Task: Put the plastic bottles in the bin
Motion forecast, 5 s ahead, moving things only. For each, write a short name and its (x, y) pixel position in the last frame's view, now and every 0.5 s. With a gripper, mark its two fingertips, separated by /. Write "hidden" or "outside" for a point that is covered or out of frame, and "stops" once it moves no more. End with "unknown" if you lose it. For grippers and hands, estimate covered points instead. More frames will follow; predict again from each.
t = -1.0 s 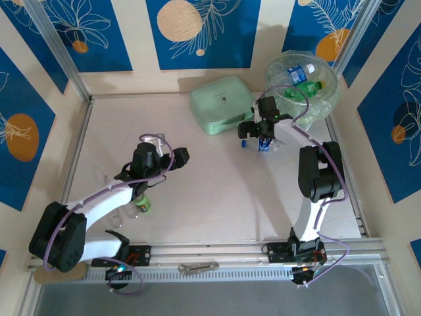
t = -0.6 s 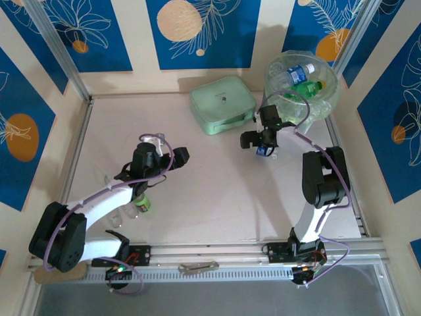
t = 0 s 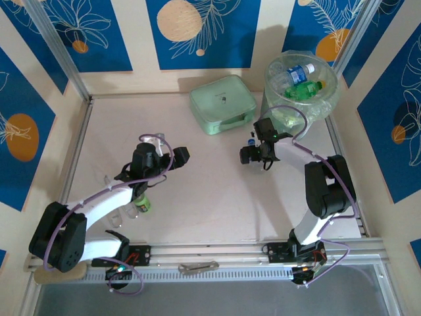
clear bottle with blue cap and label: (255, 155) (251, 150) (247, 145) (254, 113) (294, 71) (319, 60) (319, 68) stops
robot's left gripper: (169, 155)/(186, 150) (169, 156)/(186, 152) (169, 157)/(186, 152) (170, 157)/(187, 153) (172, 156)/(189, 152) (176, 153)/(193, 150) stops
robot's right gripper: (247, 159)/(268, 156) (244, 162)/(261, 158) (246, 161)/(258, 158) (246, 119)/(257, 120) (287, 64)/(300, 66) (317, 68)/(331, 72) (315, 75)/(328, 79) (312, 78)/(327, 83) (303, 78)/(328, 83) (311, 66)/(339, 72) (309, 46)/(331, 54)

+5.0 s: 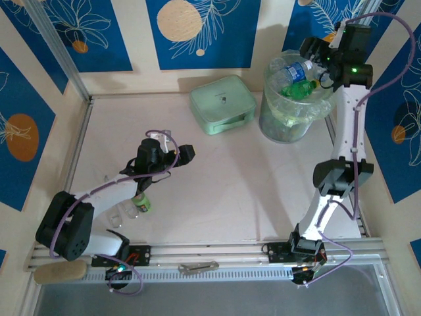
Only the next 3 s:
robot's left gripper: (176, 152)/(193, 149) (175, 152)/(192, 149) (163, 148)/(182, 146) (127, 142)/(150, 138) (111, 151)/(136, 147) (119, 149)/(143, 149) (123, 148)/(146, 149)
robot's right gripper: (308, 46)/(330, 55) (296, 63)/(315, 73) (299, 78)/(321, 87) (265, 146)/(287, 149) (269, 146)/(291, 148) (271, 148)/(292, 150) (271, 145)/(293, 146)

